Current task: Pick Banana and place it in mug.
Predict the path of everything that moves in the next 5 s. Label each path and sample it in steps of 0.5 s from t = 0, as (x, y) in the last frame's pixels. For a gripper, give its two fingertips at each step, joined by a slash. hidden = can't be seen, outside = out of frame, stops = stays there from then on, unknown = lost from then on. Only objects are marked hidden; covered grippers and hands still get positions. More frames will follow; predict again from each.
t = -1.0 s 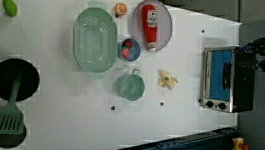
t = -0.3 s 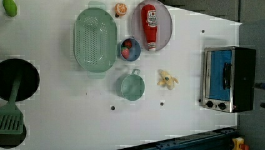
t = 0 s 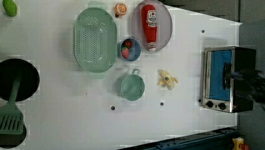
yellow plush peeled banana: (167, 80) (167, 80) (167, 80) (167, 80) (166, 79) (177, 81) (199, 85) (214, 90) (163, 102) (135, 102) (132, 92)
black two-finger gripper: (226, 76)/(236, 94) (182, 77)/(194, 88) (168, 77)/(180, 84) (164, 77)/(175, 83) (162, 77)/(167, 80) (173, 78)/(178, 81) (195, 82)/(200, 84) (211, 86)/(216, 88) (160, 98)/(165, 101) (133, 98)/(137, 101) (129, 86)/(138, 98)

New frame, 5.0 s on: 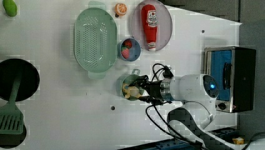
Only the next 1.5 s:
black two-finger gripper: (129, 85)/(138, 98) (142, 78)/(153, 95) (213, 64)/(218, 86) (253, 56)/(255, 82)

